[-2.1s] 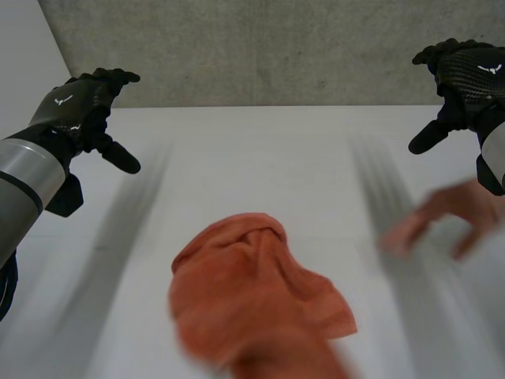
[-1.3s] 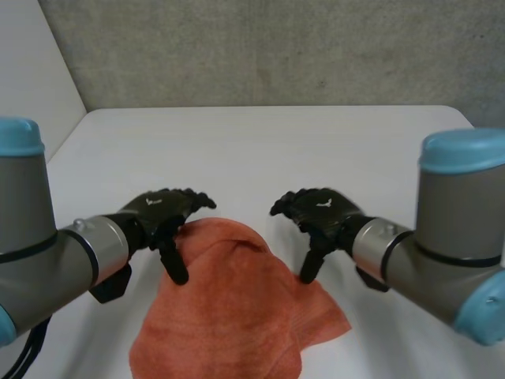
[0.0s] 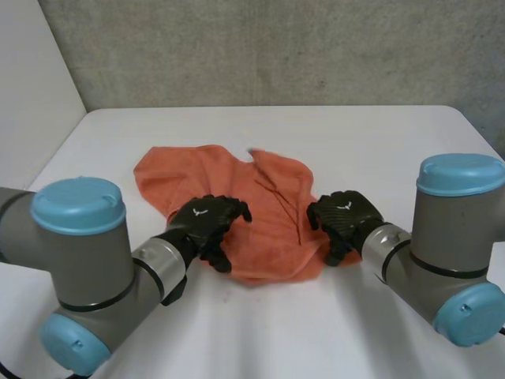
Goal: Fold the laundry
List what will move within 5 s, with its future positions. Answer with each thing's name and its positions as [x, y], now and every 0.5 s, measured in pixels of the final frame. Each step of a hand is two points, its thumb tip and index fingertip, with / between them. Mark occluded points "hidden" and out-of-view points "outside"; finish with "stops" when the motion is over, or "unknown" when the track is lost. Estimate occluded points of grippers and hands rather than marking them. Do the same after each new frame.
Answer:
orange towel: [245, 215] [245, 215] [245, 215] [245, 215] [238, 214] [229, 183] [219, 145] [216, 154] [246, 139] [247, 147] [240, 199]
left robot hand: [226, 269]/[249, 220] [196, 254]/[224, 209] [166, 239]/[200, 199] [159, 218]/[186, 192] [112, 205]/[127, 182] [67, 151]/[76, 128] [25, 85]/[29, 63] [25, 69]/[32, 43] [79, 82]/[87, 61] [84, 178]/[87, 148] [117, 237]/[135, 175]
right robot hand: [331, 263]/[314, 227] [346, 270]/[327, 228] [361, 276]/[340, 229] [363, 275]/[342, 228] [366, 275]/[344, 229] [395, 208]/[378, 167] [431, 123]/[420, 89] [444, 92]/[435, 66] [409, 74]/[398, 49] [388, 184]/[376, 160] [387, 209]/[378, 189]

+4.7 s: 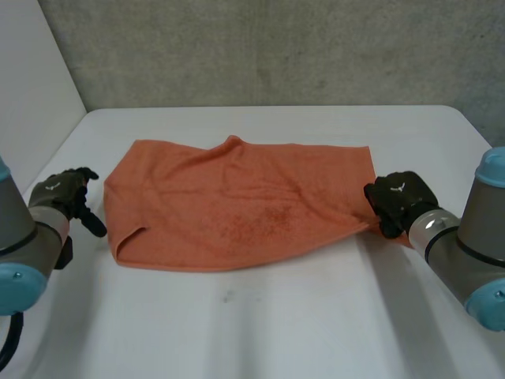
orange towel: [238, 201] [241, 197] [241, 201] [241, 203] [242, 196] [245, 198] [251, 220] [252, 210] [254, 204] [255, 206] [264, 207]
left robot hand: [103, 234]/[97, 177] [126, 239]/[160, 174] [110, 246]/[152, 215] [101, 263]/[150, 232] [92, 245]/[126, 221] [67, 234]/[89, 214] [60, 225]/[82, 200] [101, 186]/[116, 164] [113, 154]/[128, 108] [122, 180]/[136, 111] [129, 206]/[140, 131]
right robot hand: [386, 233]/[375, 211] [388, 193]/[380, 174] [383, 206]/[376, 187] [381, 212]/[373, 193] [384, 218]/[376, 200] [399, 238]/[387, 218] [413, 248]/[391, 224] [386, 204]/[369, 180] [387, 168]/[374, 121] [400, 208]/[389, 162] [426, 232]/[416, 206]

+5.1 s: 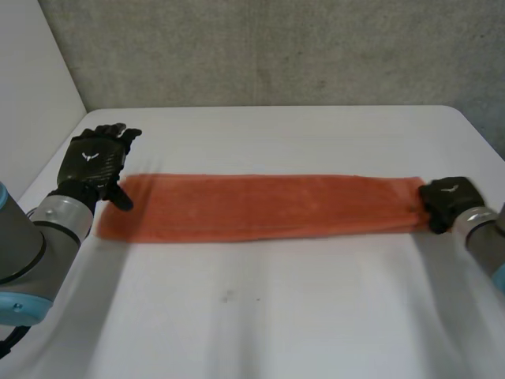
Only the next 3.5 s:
orange towel: [267, 207] [319, 220] [264, 225] [260, 228] [260, 228] [262, 221] [267, 220] [267, 220]
left robot hand: [129, 207]/[140, 132] [129, 208]/[140, 131] [137, 205]/[150, 127] [197, 233]/[221, 161] [186, 266]/[204, 219] [187, 204]/[204, 166] [185, 228]/[203, 188] [180, 239]/[203, 185]
right robot hand: [434, 229]/[425, 206] [428, 148]/[415, 122] [232, 233]/[206, 194] [328, 263]/[305, 204] [345, 266]/[328, 215] [349, 260]/[332, 213] [350, 259]/[334, 212] [352, 260]/[339, 225]

